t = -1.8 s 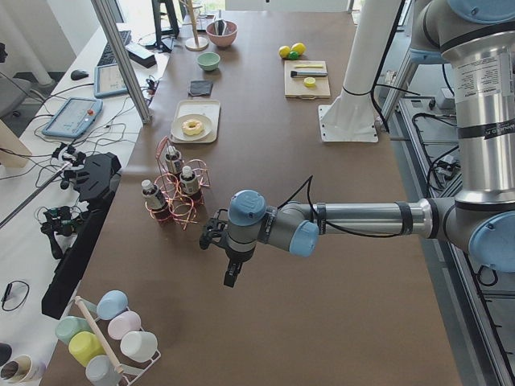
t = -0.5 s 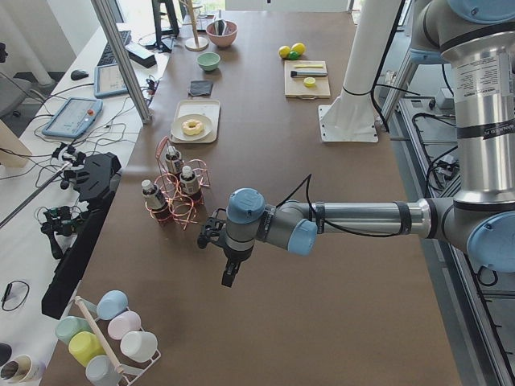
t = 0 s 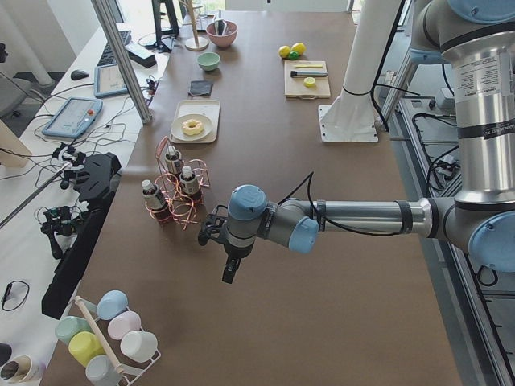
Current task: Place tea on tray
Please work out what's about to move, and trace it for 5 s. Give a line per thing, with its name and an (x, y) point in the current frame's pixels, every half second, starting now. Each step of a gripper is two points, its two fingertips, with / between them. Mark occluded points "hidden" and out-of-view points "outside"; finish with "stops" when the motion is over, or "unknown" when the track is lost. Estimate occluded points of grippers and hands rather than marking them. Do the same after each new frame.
robot's left gripper: (229, 280)/(239, 254) (229, 273)/(239, 248) (230, 273)/(239, 247) (230, 273)/(240, 248) (230, 273)/(240, 248) (230, 272)/(240, 246) (229, 257)/(238, 232) (220, 203)/(230, 180) (207, 174)/(218, 155) (197, 170)/(207, 152) (188, 174)/(198, 156)

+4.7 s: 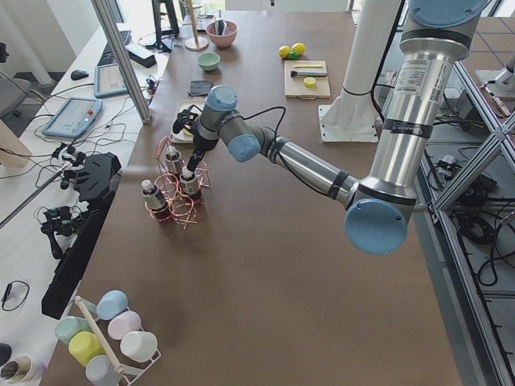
tea bottle with white cap: (191, 186) (191, 186) (191, 186) (191, 186) (191, 186) (191, 186) (191, 186) (190, 185) (190, 184) (189, 177) (187, 158)
robot's left gripper: (191, 171)/(201, 153) (187, 178)/(196, 160) (188, 179)/(196, 161) (187, 179)/(194, 162) (186, 179)/(192, 163) (185, 178)/(191, 164) (184, 177)/(188, 167) (184, 176)/(188, 167) (184, 175)/(187, 169) (179, 169)/(182, 162) (176, 144)/(178, 136)

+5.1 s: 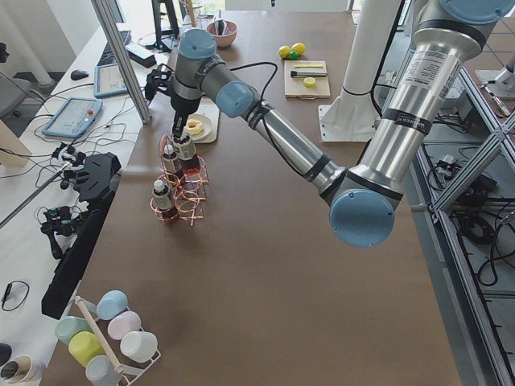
tea bottle with white cap: (187, 153) (210, 135) (233, 117) (255, 101) (266, 103) stops
robot's left gripper: (177, 138)/(180, 131) (197, 111)/(199, 104) (222, 90)/(222, 84) (253, 84)/(253, 80) (265, 88)/(265, 84) (265, 91)/(265, 87) (265, 93)/(265, 86) (259, 89)/(259, 77) (239, 108)/(243, 95) (221, 164)/(229, 148) (215, 208)/(223, 188)
robot's right gripper: (273, 8)/(271, 1) (272, 8)/(270, 1) (272, 9)/(270, 2) (272, 9)/(270, 2) (272, 9)/(269, 2) (272, 9)/(269, 2) (271, 9)/(269, 2) (265, 14)/(262, 9) (256, 29)/(255, 24) (254, 57)/(254, 52) (264, 74)/(264, 66)

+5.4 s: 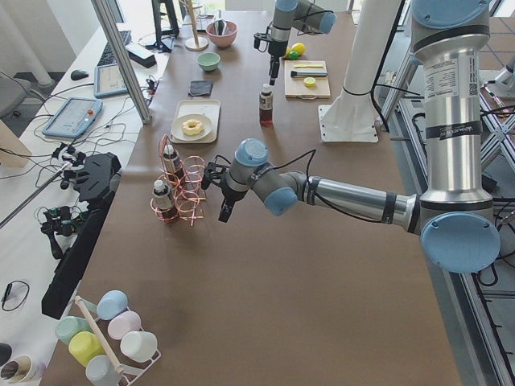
tea bottle with white cap: (266, 106) (266, 106) (266, 106) (265, 105) (257, 99) (236, 92) (202, 85) (197, 88) (194, 93) stops
robot's right gripper: (271, 89)/(270, 79) (265, 91)/(265, 80) (267, 95)/(266, 84) (267, 95)/(267, 87) (264, 90)/(264, 86) (240, 73)/(240, 69) (198, 71)/(199, 66) (187, 75)/(187, 71) (190, 80)/(190, 76) stops

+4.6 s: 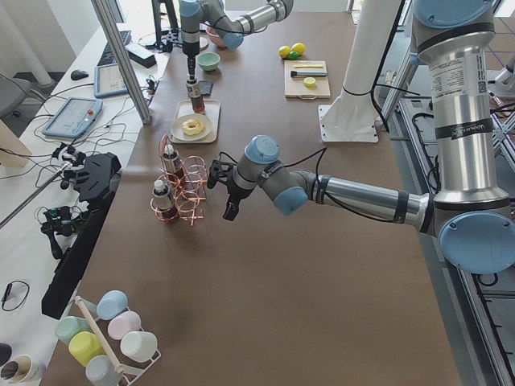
robot's left gripper: (225, 217)/(230, 195) (225, 215)/(230, 193) (226, 217)/(231, 194) (234, 234)/(241, 210) (244, 262)/(252, 237) (239, 264)/(245, 238) (216, 271)/(225, 243) (212, 269)/(222, 241) (210, 271)/(221, 242) (207, 275)/(218, 247) (206, 275)/(218, 247)
robot's right gripper: (193, 81)/(193, 77) (194, 81)/(194, 75) (193, 69)/(193, 59) (214, 38)/(212, 29) (239, 18)/(234, 9) (254, 16)/(249, 8) (264, 16)/(260, 9) stops

